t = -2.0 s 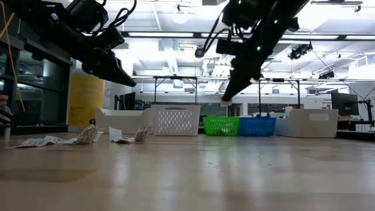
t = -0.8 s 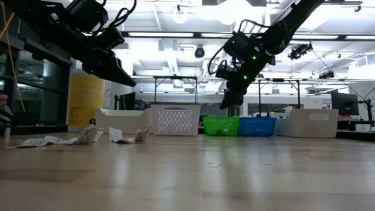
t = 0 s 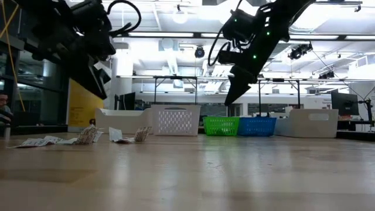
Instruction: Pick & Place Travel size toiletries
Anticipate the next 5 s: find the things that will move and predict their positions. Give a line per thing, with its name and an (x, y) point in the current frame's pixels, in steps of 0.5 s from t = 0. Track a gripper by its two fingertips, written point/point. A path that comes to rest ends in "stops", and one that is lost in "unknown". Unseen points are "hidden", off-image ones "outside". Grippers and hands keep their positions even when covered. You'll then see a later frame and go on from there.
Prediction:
white printed sachet: (87, 135) (87, 135) (87, 135) (87, 135) (87, 135) (88, 135) (94, 127) (118, 108) (146, 86) (162, 69) (169, 56)
robot's left gripper: (103, 98)/(98, 94) (95, 124)/(98, 116) (89, 136)/(91, 127) (91, 138)/(93, 128) (88, 140)/(89, 132) (93, 138)/(93, 137) (101, 121)/(101, 121) (125, 87)/(125, 87) (147, 70)/(147, 70) (155, 62)/(155, 62) (162, 45)/(162, 45)
robot's right gripper: (227, 104)/(229, 103) (227, 104)/(228, 103) (229, 105)/(230, 104) (229, 105)/(230, 104) (229, 105)/(231, 104) (229, 105)/(231, 104) (229, 104)/(230, 103) (217, 93)/(220, 96) (190, 74)/(195, 79) (180, 60)/(185, 66) (178, 56)/(184, 59)

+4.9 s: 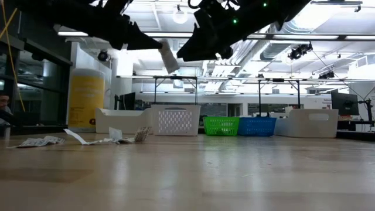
white printed sachet: (169, 56) (169, 54) (171, 51) (172, 53) (199, 67) (220, 89) (225, 100) (227, 107) hidden hidden hidden
robot's left gripper: (162, 47)/(162, 47) (163, 44)/(163, 44) (165, 38)/(165, 38) (164, 42)/(164, 42) (155, 48)/(159, 53) (152, 50)/(157, 55) (151, 55)/(155, 60) (150, 57)/(154, 61) (149, 59)/(153, 64) (115, 83)/(115, 82) (67, 123)/(58, 120)
robot's right gripper: (178, 56)/(185, 59) (173, 51)/(177, 56) (166, 54)/(172, 59) (170, 58)/(170, 58) (194, 68)/(194, 68) (223, 91)/(223, 91) (227, 107)/(228, 107) (228, 110)/(228, 110) (224, 109)/(230, 110) (216, 89)/(224, 94) (222, 92)/(228, 94)

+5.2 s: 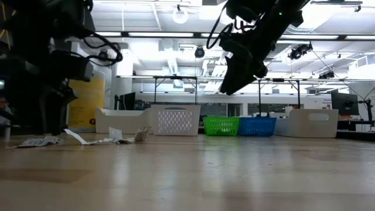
white printed sachet: (38, 142) (39, 141) (44, 137) (75, 115) (112, 88) (144, 65) (152, 61) (161, 58) (166, 60) (185, 71) (212, 88)
robot's left gripper: (55, 134)/(39, 133) (61, 137)/(48, 138) (63, 146)/(48, 150) (59, 149)/(58, 149) (92, 111)/(92, 111) (153, 57)/(153, 57) (157, 55)/(157, 55) (166, 52)/(166, 52) (169, 50)/(169, 50) (164, 46)/(167, 51) (140, 58)/(144, 65)
robot's right gripper: (223, 92)/(228, 94) (225, 93)/(230, 95) (225, 93)/(230, 95) (226, 93)/(231, 95) (213, 79)/(217, 83) (172, 68)/(179, 74) (157, 55)/(165, 63) (159, 55)/(167, 62) (162, 61)/(164, 63) (171, 72)/(171, 72) (211, 91)/(211, 91)

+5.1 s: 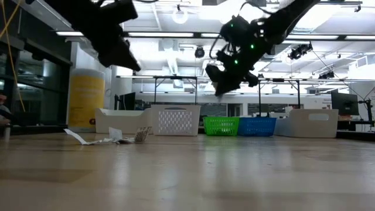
white printed sachet: (86, 139) (86, 139) (86, 139) (86, 139) (86, 139) (86, 139) (86, 139) (86, 139) (86, 139) (78, 139) (110, 133)
robot's left gripper: (136, 62)/(140, 69) (123, 84)/(126, 89) (108, 106)/(107, 105) (78, 116)/(56, 115) (76, 120)/(47, 124) (82, 128)/(53, 134) (84, 127)/(54, 133) (85, 137)/(54, 143) (86, 139)/(60, 145) (72, 143)/(71, 143) (94, 128)/(94, 128)
robot's right gripper: (216, 94)/(216, 94) (223, 108)/(227, 109) (220, 100)/(228, 102) (220, 100)/(226, 102) (221, 101)/(226, 102) (222, 101)/(227, 102) (222, 101)/(227, 102) (222, 101)/(227, 102) (223, 101)/(227, 103) (223, 101)/(227, 103) (199, 85)/(196, 85)

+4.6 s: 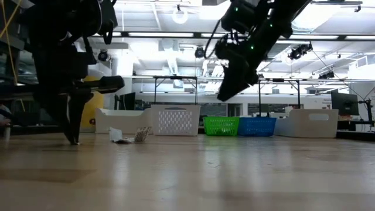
white printed sachet: (76, 138) (119, 131) (159, 101) (168, 88) (167, 89) (194, 93) (212, 98) (221, 102) hidden hidden hidden
robot's left gripper: (73, 142)/(73, 143) (102, 123)/(101, 123) (143, 96)/(143, 96) (157, 86)/(157, 86) (158, 85)/(157, 86) (154, 82)/(143, 95) (133, 96)/(125, 105) (128, 98)/(123, 103) (125, 97)/(121, 100) (100, 107)/(82, 108) (109, 123)/(92, 128)
robot's right gripper: (220, 99)/(223, 101) (197, 85)/(192, 85) (176, 95)/(172, 88) (174, 95)/(171, 87) (174, 96)/(174, 96) (199, 104)/(199, 104) (225, 101)/(225, 101) (220, 107)/(221, 108) (223, 105)/(231, 108) (221, 100)/(227, 104) (221, 101)/(227, 104)

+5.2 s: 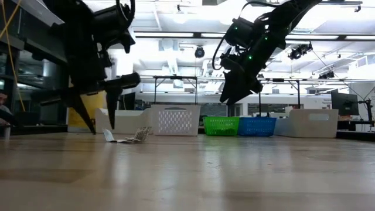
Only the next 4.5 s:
white printed sachet: (115, 137) (116, 138) (118, 138) (136, 124) (165, 102) (180, 90) (185, 84) (185, 83) (186, 87) (203, 87)
robot's left gripper: (111, 129)/(94, 134) (115, 131)/(98, 136) (114, 137)/(100, 141) (104, 141)/(103, 141) (131, 113)/(131, 113) (170, 86)/(170, 86) (172, 86)/(172, 86) (175, 84)/(175, 84) (172, 86)/(172, 87) (163, 87)/(159, 92)
robot's right gripper: (222, 101)/(228, 105) (222, 102)/(228, 105) (222, 102)/(229, 105) (221, 101)/(227, 105) (208, 83)/(208, 86) (199, 75)/(196, 73) (196, 73)/(194, 70) (187, 87)/(185, 82) (187, 91)/(187, 90) (201, 96)/(201, 96)

